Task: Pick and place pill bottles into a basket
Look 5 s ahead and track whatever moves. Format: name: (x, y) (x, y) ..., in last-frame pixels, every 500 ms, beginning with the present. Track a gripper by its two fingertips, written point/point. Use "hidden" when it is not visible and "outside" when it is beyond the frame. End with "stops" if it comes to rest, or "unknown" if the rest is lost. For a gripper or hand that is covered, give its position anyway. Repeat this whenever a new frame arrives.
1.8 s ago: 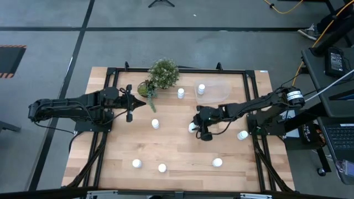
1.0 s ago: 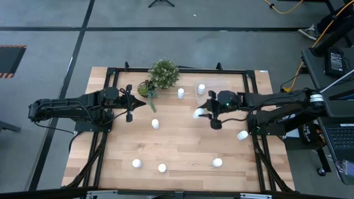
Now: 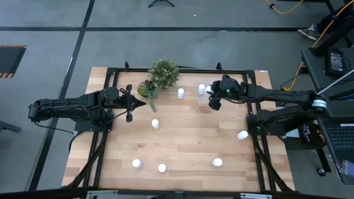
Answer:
robot's right gripper: (207, 92)/(210, 87) (209, 88)/(212, 84) (206, 87)/(209, 83) (205, 88)/(207, 84) (205, 88)/(208, 84) (205, 88)/(208, 84) (205, 88)/(208, 84) (204, 89)/(208, 83) (205, 88)/(209, 81) (207, 82)/(211, 75) (204, 88)/(204, 88)

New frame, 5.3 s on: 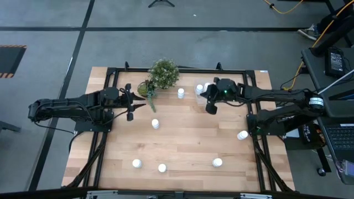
robot's left gripper: (145, 100)/(146, 104) (146, 101)/(146, 109) (152, 109)/(152, 117) (150, 116)/(151, 123) (148, 121)/(149, 128) (146, 123)/(148, 129) (149, 119)/(152, 126) (154, 123)/(156, 130) (159, 125)/(160, 132) stops
robot's right gripper: (200, 96)/(201, 95) (198, 105)/(198, 105) (198, 105)/(198, 105) (198, 108)/(198, 108) stops

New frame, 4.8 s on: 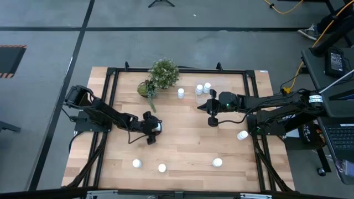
white pill bottle: (157, 127) (156, 125) (154, 123) (154, 120) (156, 114) (159, 112) (161, 108) (161, 106) (162, 106) (164, 105) (166, 105)
robot's left gripper: (158, 126)/(160, 133) (158, 127)/(159, 132) (156, 124)/(156, 130) (158, 118)/(158, 124) (160, 112)/(160, 118) (162, 112)/(162, 118) (163, 106)/(163, 112) (164, 105)/(164, 111) (166, 105)/(166, 111) (170, 106)/(169, 112) (170, 103)/(169, 109)
robot's right gripper: (198, 108)/(198, 108) (198, 108)/(198, 108) (197, 108)/(197, 108) (197, 107)/(197, 107) (195, 105)/(195, 105) (194, 106)/(194, 102) (183, 112)/(183, 101) (168, 112)/(168, 101) (165, 111)/(165, 100) stops

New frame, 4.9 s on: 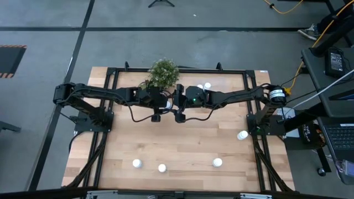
white pill bottle: (166, 105) (166, 105) (169, 104) (177, 98) (185, 97) (199, 93) (214, 84) stops
robot's left gripper: (170, 103)/(170, 109) (170, 104)/(169, 110) (170, 101)/(169, 110) (167, 103)/(166, 112) (162, 102)/(161, 106) (158, 99)/(158, 100) stops
robot's right gripper: (165, 110)/(165, 99) (165, 109)/(165, 100) (166, 108)/(166, 102) (173, 102)/(173, 96) (182, 100)/(183, 94) (195, 95)/(198, 90) (210, 84)/(215, 81) (214, 82)/(219, 79) (217, 82)/(221, 80) (213, 83)/(217, 81) (211, 84)/(215, 83)

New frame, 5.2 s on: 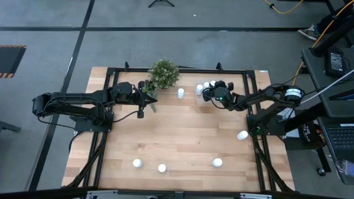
white pill bottle: (206, 87) (205, 88) (201, 91) stops
white pill bottle: (199, 90) (199, 90) (199, 96) stops
robot's left gripper: (157, 101)/(157, 101) (157, 101)/(157, 101) (157, 101)/(157, 101) (157, 101)/(157, 101) (157, 101)/(157, 101) (157, 101)/(157, 101) (157, 101)/(157, 101) (157, 101)/(157, 101) (157, 101)/(157, 101) (157, 100)/(157, 101) (157, 93)/(157, 96)
robot's right gripper: (210, 84)/(214, 83) (210, 84)/(215, 82) (210, 84)/(214, 83) (209, 85)/(215, 82) (207, 83)/(215, 80) (205, 82)/(212, 78) (204, 82)/(209, 78) (206, 86)/(206, 86) (202, 102)/(202, 102) stops

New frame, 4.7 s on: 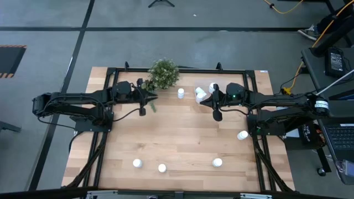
robot's left gripper: (158, 96)/(158, 97) (157, 96)/(158, 98) (158, 100)/(158, 102) (158, 109)/(158, 110) (160, 106)/(158, 114) (160, 116)/(156, 126) (161, 129)/(158, 139) (160, 137)/(157, 146) (161, 145)/(158, 154) (161, 151)/(158, 160) (159, 159)/(155, 168)

